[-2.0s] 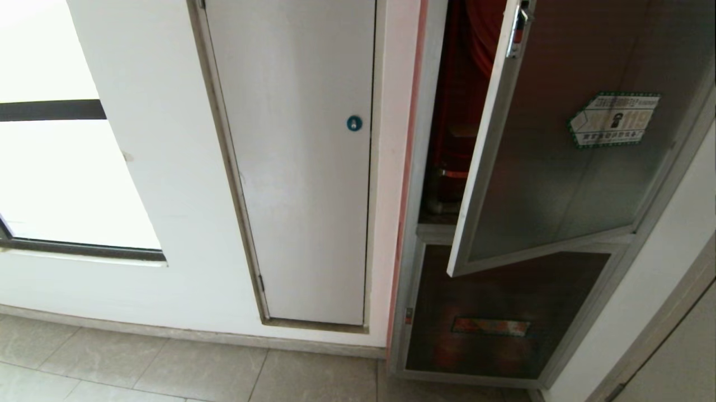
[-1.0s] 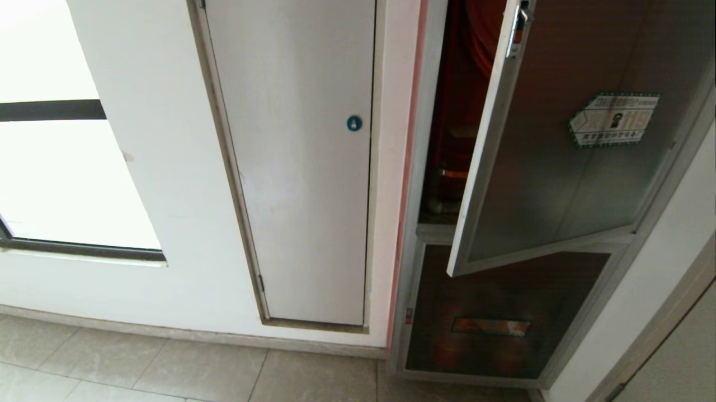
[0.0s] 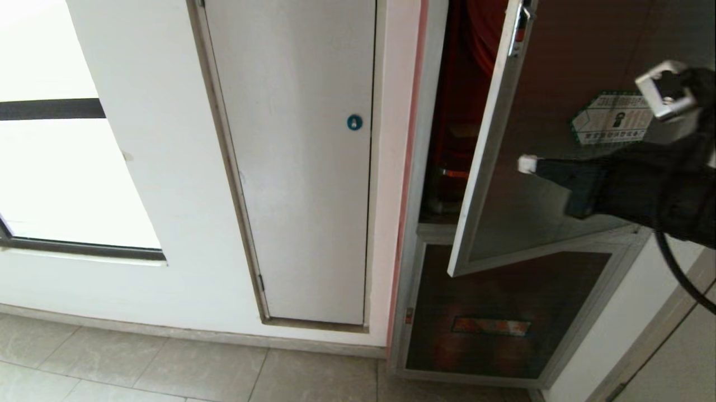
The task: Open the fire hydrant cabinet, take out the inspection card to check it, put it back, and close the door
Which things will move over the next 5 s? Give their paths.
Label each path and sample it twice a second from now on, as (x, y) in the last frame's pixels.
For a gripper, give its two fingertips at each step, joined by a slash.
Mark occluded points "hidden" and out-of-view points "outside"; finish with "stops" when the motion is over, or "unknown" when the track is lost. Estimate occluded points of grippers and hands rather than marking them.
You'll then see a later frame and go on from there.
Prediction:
frosted glass cabinet door with sticker: (591, 112) (591, 112) (591, 112) (591, 112) (591, 112) (591, 112) (591, 112) (591, 112) (592, 112) (598, 115) (606, 119)
black robot gripper: (519, 168)/(521, 160) (472, 118)/(477, 110) (466, 98)/(472, 90) (462, 90)/(469, 83) (461, 85)/(468, 80) (465, 82)/(472, 77) (470, 79)/(476, 73) (475, 75)/(482, 69) (479, 73)/(486, 67) (495, 68)/(502, 62) (518, 60)/(526, 54)

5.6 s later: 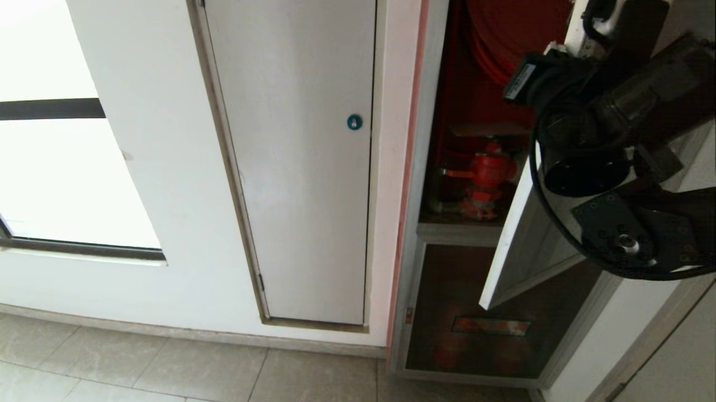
frosted glass cabinet door with sticker: (615, 124) (620, 127) (621, 127) (621, 127) (621, 127) (621, 127) (627, 132) (635, 139) (644, 148) (657, 168) (668, 197)
black robot gripper: (546, 51)/(555, 45) (602, 36)/(612, 32) (629, 42)/(639, 36) (570, 97)/(579, 89) (542, 115)/(550, 107) (525, 123)/(533, 115) (535, 123)/(543, 115) (558, 120)/(566, 111) (584, 117)/(593, 108) (621, 117)/(630, 108) (655, 124)/(664, 114)

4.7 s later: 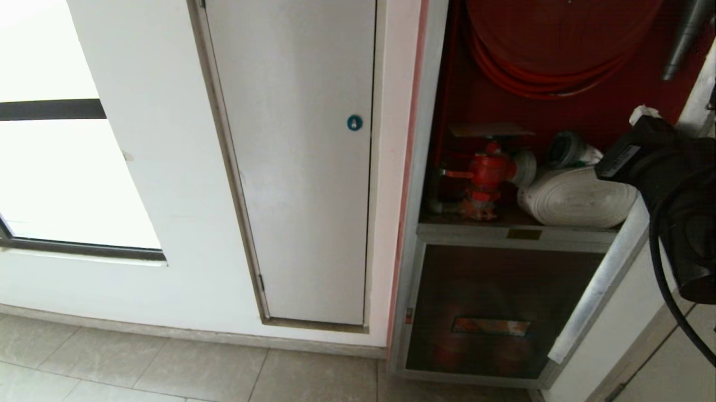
frosted glass cabinet door with sticker: (660, 174) (672, 205) (685, 223) (690, 218) (691, 205) (691, 197) (691, 192) stops
black robot gripper: (632, 117)/(641, 108) (660, 125)/(669, 115) outside outside outside outside outside outside outside outside outside

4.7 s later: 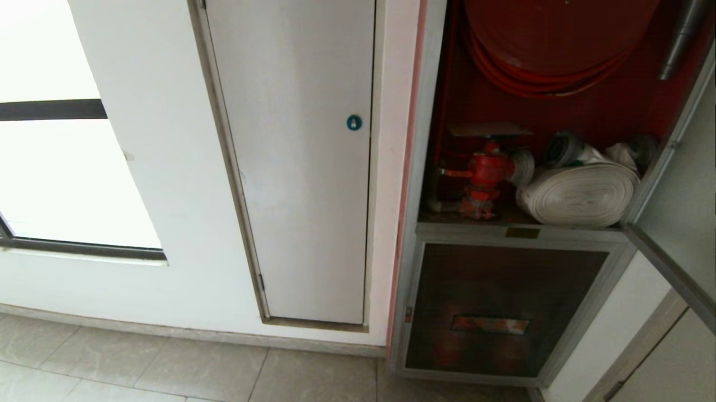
frosted glass cabinet door with sticker: (691, 190) (691, 190) (691, 190) (691, 190) (691, 190) (691, 190) (691, 190) (691, 190) (691, 190) (692, 193) (701, 234)
white and yellow inspection card: (490, 130) (490, 130) (490, 130) (490, 130) (490, 130) (490, 130) (490, 130) (490, 130) (490, 130) (491, 130) (508, 140)

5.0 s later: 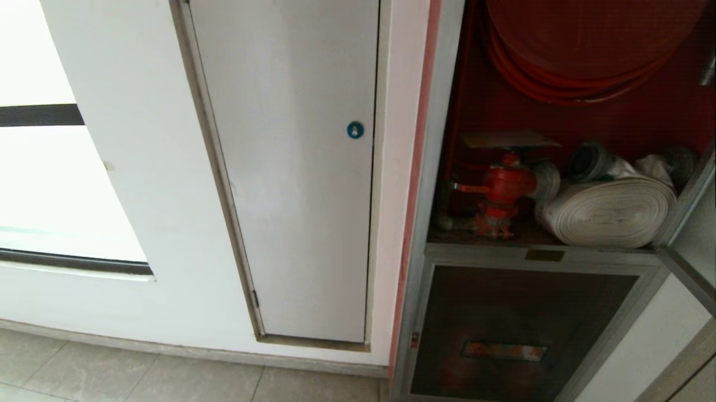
white and yellow inspection card: (508, 140) (534, 151) (566, 167) (595, 182) stops

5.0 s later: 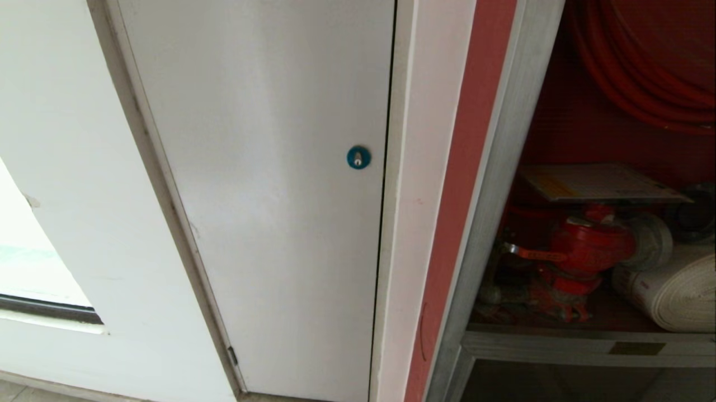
white and yellow inspection card: (597, 183) (597, 183) (597, 183) (597, 183) (597, 183) (597, 183) (597, 183) (597, 183) (597, 179) (609, 177) (658, 175)
black robot gripper: outside outside (606, 208)/(606, 216) (595, 194)/(598, 218) (583, 179)/(589, 222) (570, 163)/(579, 225) (558, 155)/(568, 221) (554, 169)/(561, 207) (560, 186)/(562, 195) (579, 185)/(581, 194) (669, 181)/(671, 189)

